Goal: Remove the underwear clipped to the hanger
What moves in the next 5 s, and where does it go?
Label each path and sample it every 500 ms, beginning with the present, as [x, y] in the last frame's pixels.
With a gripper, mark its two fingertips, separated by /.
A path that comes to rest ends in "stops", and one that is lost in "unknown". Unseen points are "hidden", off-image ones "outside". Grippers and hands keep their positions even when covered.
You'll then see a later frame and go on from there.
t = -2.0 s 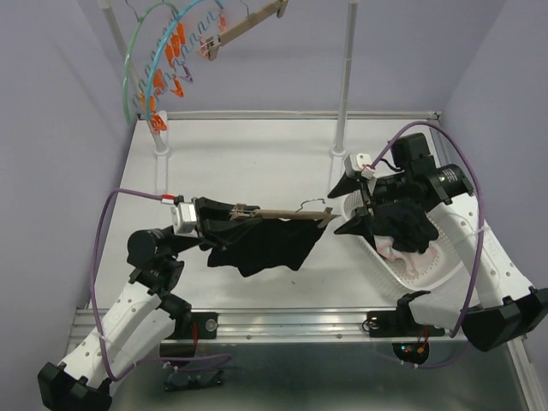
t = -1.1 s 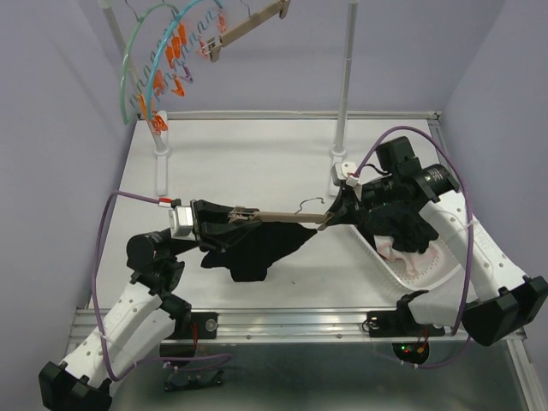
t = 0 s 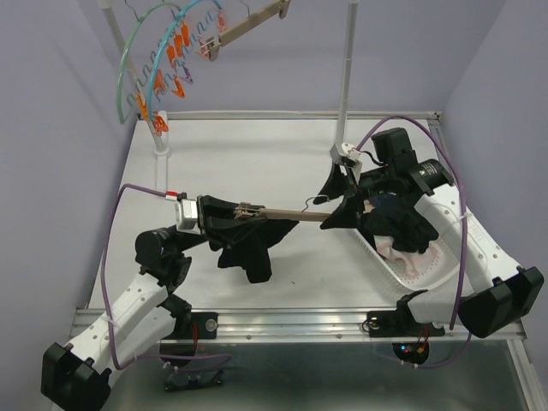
black underwear: [255, 246] [257, 242] [265, 233] [275, 230] [281, 236] [280, 241] [279, 242] [276, 243] stops
wooden clip hanger: [290, 214] [291, 207] [307, 200] [318, 200] [320, 208] [320, 212] [320, 214] [319, 215] [318, 217] [318, 220] [319, 222]
robot's left gripper: [264, 208]/[266, 215] [265, 200]/[267, 207] [253, 194]/[265, 220] [248, 196]/[261, 227] [269, 197]/[277, 225] [276, 195]/[282, 219] [281, 200]/[283, 213] [281, 204]/[283, 214] [270, 191]/[278, 218] [292, 193]/[298, 219] [306, 202]/[309, 227]
robot's right gripper: [319, 226]/[313, 203] [315, 213]/[315, 211] [330, 209]/[330, 206] [350, 210]/[350, 206] [351, 215]/[351, 212] [350, 217]/[350, 214] [349, 220]/[349, 216] [350, 220]/[350, 216] [350, 223]/[351, 219] stops

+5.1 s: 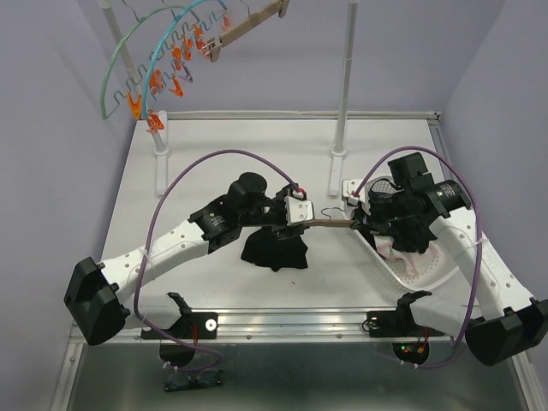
wooden clip hanger: [319, 222] [319, 222] [320, 222] [319, 219] [313, 197] [292, 121] [297, 59] [295, 34] [288, 22] [283, 15] [283, 16]
robot's left gripper: [306, 203]/[309, 227] [312, 219]/[312, 225] [311, 223]/[311, 226] [306, 222]/[306, 225] [296, 212]/[297, 215] [279, 137]/[281, 139] [288, 78]/[291, 79] [291, 52]/[294, 52] [285, 30]/[287, 30] [281, 18]/[283, 17] [282, 21]/[284, 21]
robot's right gripper: [350, 226]/[350, 223] [351, 227]/[351, 223] [351, 227]/[351, 219] [346, 235]/[349, 204] [358, 179]/[379, 146] [370, 188]/[400, 175] [359, 210]/[385, 195] stops

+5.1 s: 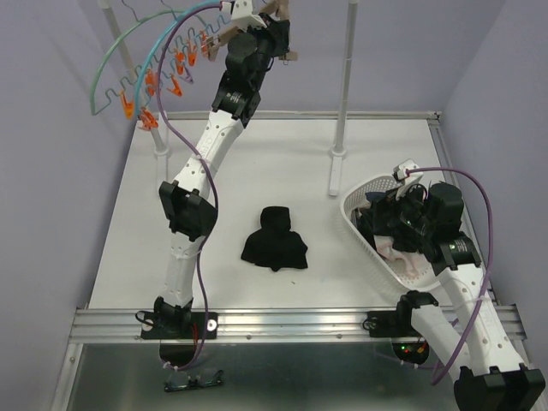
black underwear: [275, 242] [275, 242] [275, 242] [275, 242] [275, 242] [275, 242] [275, 242] [286, 239] [340, 210] [392, 189] [387, 226]
wooden clip hanger: [283, 16] [283, 19] [282, 21] [282, 24] stops
robot's left gripper: [281, 21]/[284, 21] [278, 21]/[286, 20] [270, 10]/[285, 6] [256, 0]/outside [233, 41]/[261, 45] [195, 167]/[220, 176] [174, 198]/[200, 201] stops
robot's right gripper: [360, 207]/[385, 191] [361, 207]/[386, 191] [361, 206]/[387, 191] [361, 209]/[385, 190] [352, 232]/[367, 204] [342, 249]/[348, 221] [293, 263]/[292, 235] [293, 246]/[293, 245] [365, 169]/[365, 169] [411, 176]/[412, 176] [399, 235]/[400, 234]

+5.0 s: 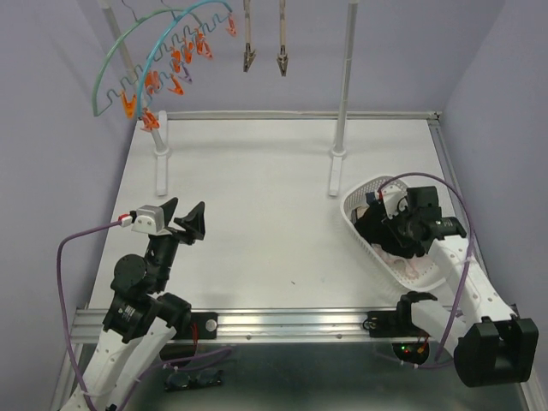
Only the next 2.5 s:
robot's left gripper: [177, 197]/[203, 201] [178, 197]/[203, 201] [179, 197]/[204, 201] [184, 193]/[213, 196] [157, 189]/[187, 182] [155, 186]/[185, 179]
robot's right gripper: [399, 235]/[399, 235] [394, 240]/[409, 229] [397, 209]/[428, 192] [379, 190]/[409, 181] [381, 184]/[412, 181] [418, 176]/[450, 189]

